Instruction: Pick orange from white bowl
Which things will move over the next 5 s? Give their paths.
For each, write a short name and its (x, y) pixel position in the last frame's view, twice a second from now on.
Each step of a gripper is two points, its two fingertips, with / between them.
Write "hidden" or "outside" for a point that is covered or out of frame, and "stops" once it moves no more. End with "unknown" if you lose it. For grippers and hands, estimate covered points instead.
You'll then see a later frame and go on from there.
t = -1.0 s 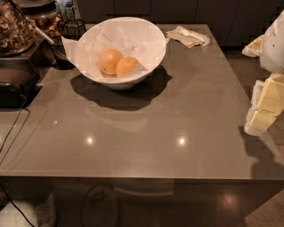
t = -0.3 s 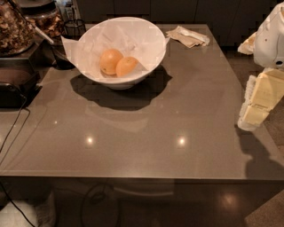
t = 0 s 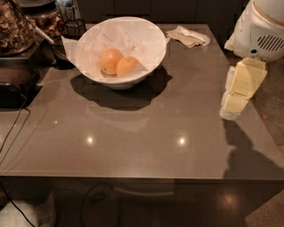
robot gripper with yellow fingers: (228, 117)/(225, 103) (216, 110)/(214, 96) (205, 103)/(203, 90) (182, 81)/(182, 68) (162, 66)/(164, 54) (150, 62)/(153, 51) (133, 61)/(138, 50) (126, 62)/(133, 51) (125, 62)/(133, 51) (125, 62)/(133, 52) (124, 65)/(133, 54)

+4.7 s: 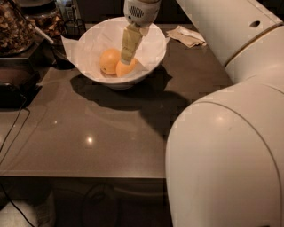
orange: (127, 67) (127, 67) (127, 67) (127, 67) (127, 67) (127, 68) (129, 65) (132, 62) (135, 59) (133, 55) (131, 57)
robot gripper with yellow fingers: (125, 63)/(134, 52) (123, 67)/(133, 55) (122, 71)/(132, 58) (121, 74)/(132, 61) (121, 77)/(132, 63) (123, 77)/(131, 64) (125, 76)/(132, 63) (128, 75)/(135, 61) (130, 73)/(137, 59) (128, 72)/(134, 57) (126, 75)/(132, 60)

